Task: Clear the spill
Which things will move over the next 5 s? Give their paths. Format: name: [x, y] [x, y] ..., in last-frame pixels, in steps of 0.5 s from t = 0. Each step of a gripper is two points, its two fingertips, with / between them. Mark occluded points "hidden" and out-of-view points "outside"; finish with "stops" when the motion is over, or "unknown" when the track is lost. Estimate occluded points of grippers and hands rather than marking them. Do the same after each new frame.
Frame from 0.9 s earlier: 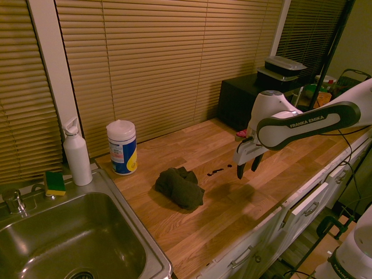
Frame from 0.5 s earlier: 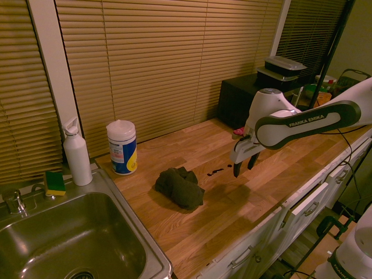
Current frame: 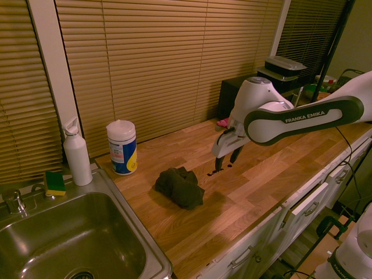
dark green cloth: [180, 188] [180, 188] [180, 188] [180, 188] [180, 188] [183, 187] [195, 181] [205, 177] [216, 170] [228, 163] [232, 163]
gripper: [231, 164]/[218, 172] [200, 168]/[185, 176] [185, 174]/[169, 184] [181, 180]/[164, 190] [181, 182]/[167, 189] [180, 181]/[174, 185] [192, 176]/[190, 177] [204, 174]/[201, 175] [216, 166]/[213, 167] [229, 160]/[226, 161] [245, 156]/[243, 156]

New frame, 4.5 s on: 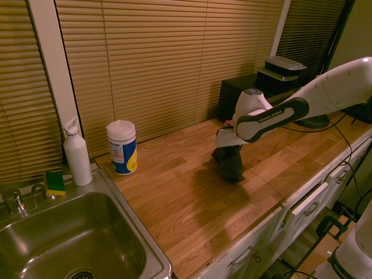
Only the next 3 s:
dark green cloth: [229, 163] [232, 163] [235, 162] [230, 166] [217, 174] [202, 181] [182, 190]
gripper: [230, 160]/[228, 160] [246, 156]/[243, 156] [241, 157]/[238, 157] [226, 163]/[224, 164] [213, 170]/[211, 170] [197, 176]/[194, 177] [179, 184]/[176, 186]

